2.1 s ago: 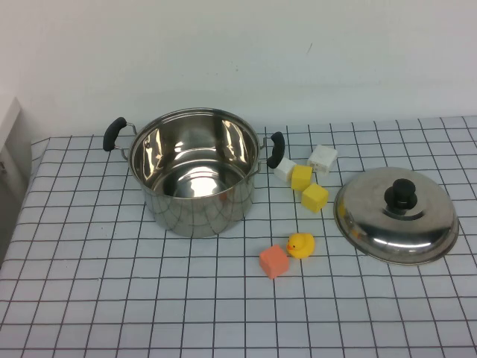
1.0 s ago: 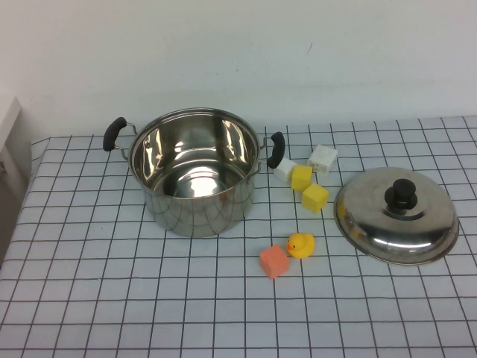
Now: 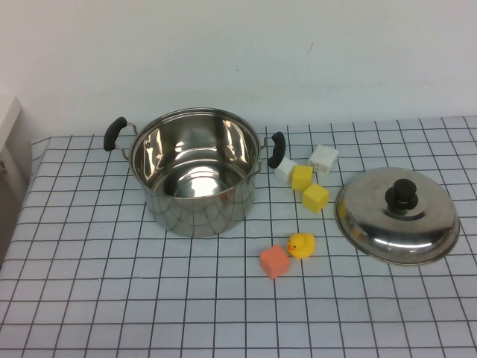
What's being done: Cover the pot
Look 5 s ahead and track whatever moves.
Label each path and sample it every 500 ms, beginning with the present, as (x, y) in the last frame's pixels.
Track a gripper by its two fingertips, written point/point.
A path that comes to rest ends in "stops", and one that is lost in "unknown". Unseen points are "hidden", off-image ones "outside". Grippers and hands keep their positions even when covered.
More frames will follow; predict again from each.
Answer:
steel lid with black knob: (397, 215) (397, 215) (397, 215) (397, 215) (397, 215) (399, 214) (423, 151) (316, 101) (223, 104) (195, 127) (196, 139)
robot's right gripper: outside outside (403, 164)/(441, 159) (388, 162)/(425, 157) (390, 185)/(425, 183) (396, 192)/(417, 190) (429, 123)/(456, 119) (321, 62)/(343, 49) (197, 70)/(216, 59) (184, 101)/(201, 93) (186, 111)/(202, 101)

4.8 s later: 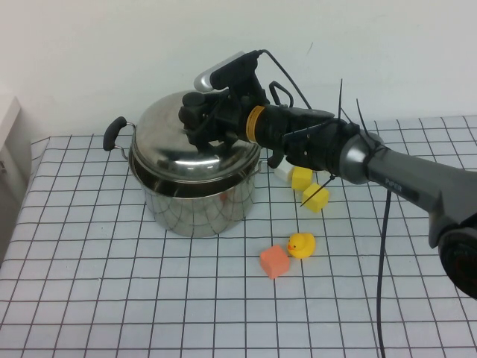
steel lid with black knob: (197, 136) (195, 143) (194, 150) stops
robot's right gripper: (185, 111)/(201, 101) (186, 122)/(202, 112) (179, 129)/(195, 118) (182, 128)/(197, 116) (182, 127)/(197, 115) (180, 127)/(195, 115) (180, 127)/(195, 115) (176, 129)/(198, 113) (174, 68)/(199, 53) outside outside

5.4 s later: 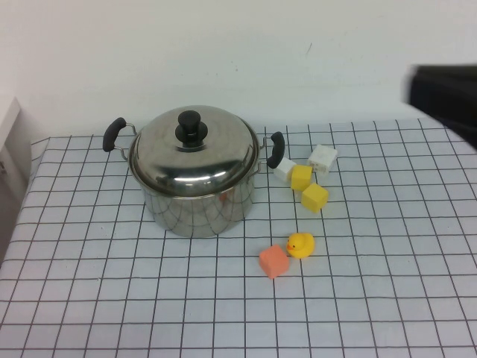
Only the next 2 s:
robot's right gripper: (408, 80)/(408, 79) outside outside outside outside

